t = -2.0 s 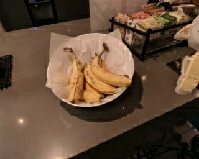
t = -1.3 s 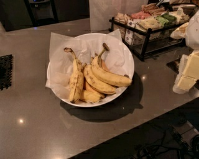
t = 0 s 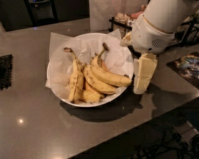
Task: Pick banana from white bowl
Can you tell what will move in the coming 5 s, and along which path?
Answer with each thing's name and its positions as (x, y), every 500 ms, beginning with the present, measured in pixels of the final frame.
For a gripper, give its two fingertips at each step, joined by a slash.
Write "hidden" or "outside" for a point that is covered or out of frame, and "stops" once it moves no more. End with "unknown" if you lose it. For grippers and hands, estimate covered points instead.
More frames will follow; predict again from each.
curved yellow banana: (107, 74) (107, 74) (107, 74) (107, 74) (107, 74) (107, 74) (107, 74) (107, 74) (107, 75) (106, 76) (106, 77)
robot gripper: (121, 44)/(138, 93) (120, 45)/(137, 93) (120, 47)/(136, 97) (119, 50)/(136, 102) (120, 56)/(137, 110) (119, 60)/(135, 112) (117, 62)/(132, 113) (115, 67)/(127, 108) (114, 72)/(123, 103) (113, 75)/(120, 99) (113, 77)/(120, 99)

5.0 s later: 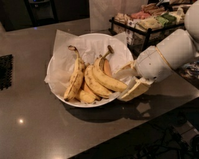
curved yellow banana: (106, 77) (105, 76) (104, 72) (104, 71) (104, 73) (104, 75) (104, 75) (104, 75) (105, 77) stops
robot gripper: (113, 77)/(120, 99) (113, 75)/(119, 96) (113, 71)/(118, 86) (112, 68)/(116, 83) (112, 71)/(117, 86) (113, 76)/(116, 90) (113, 76)/(116, 90) (113, 76)/(116, 90) (113, 77)/(119, 100) (114, 65)/(126, 109) (114, 66)/(125, 108)

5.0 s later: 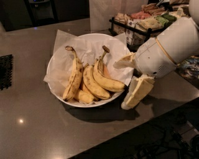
robot gripper: (114, 66)/(125, 108) (112, 68)/(121, 100) (111, 70)/(117, 93) (110, 73)/(114, 89) (110, 77)/(114, 92) (111, 78)/(115, 93) (111, 78)/(115, 93) (110, 80)/(117, 101) (110, 65)/(126, 110) (112, 52)/(131, 106) (115, 44)/(131, 98)

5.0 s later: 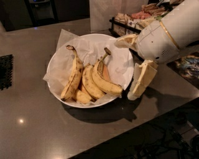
brown-spotted banana: (74, 76) (74, 76) (74, 76) (74, 76) (75, 75) (75, 74) (74, 74) (71, 75) (67, 77) stops
curved yellow banana: (103, 80) (103, 80) (103, 80) (104, 79) (104, 76) stops
robot gripper: (115, 44)/(131, 98) (101, 43)/(116, 89) (86, 41)/(102, 79) (76, 42)/(91, 74) (75, 45)/(87, 76) (74, 45)/(85, 81) (72, 43)/(84, 86) (70, 46)/(84, 88) (70, 53)/(83, 89) (71, 55)/(83, 89) (72, 58)/(83, 88)

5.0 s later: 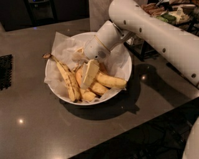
brown-spotted banana: (67, 77) (67, 77) (67, 77) (67, 77) (67, 77) (67, 77) (67, 78) (68, 82) (70, 84) (71, 86) (69, 85)
robot gripper: (72, 58)/(83, 88) (69, 56)/(81, 90) (65, 55)/(78, 92) (63, 54)/(75, 90) (62, 53)/(73, 87) (60, 54)/(69, 85) (59, 61)/(64, 83) (59, 64)/(62, 81) (60, 66)/(63, 84) (61, 68)/(64, 87) (63, 68)/(66, 93)

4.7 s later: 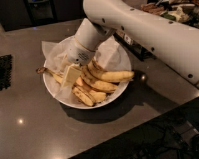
brown-spotted banana: (71, 86) (69, 84) (68, 83) (68, 83) (68, 83) (78, 83) (86, 84) (111, 83) (119, 81) (118, 79) (113, 73)
robot gripper: (61, 69)/(65, 88) (63, 67)/(67, 95) (64, 68)/(66, 96) (64, 70)/(64, 93) (64, 72)/(63, 88) (71, 70)/(68, 85) (76, 67)/(72, 86) (103, 66)/(98, 83) (111, 63)/(106, 80) (110, 60)/(104, 79) (103, 53)/(98, 72)

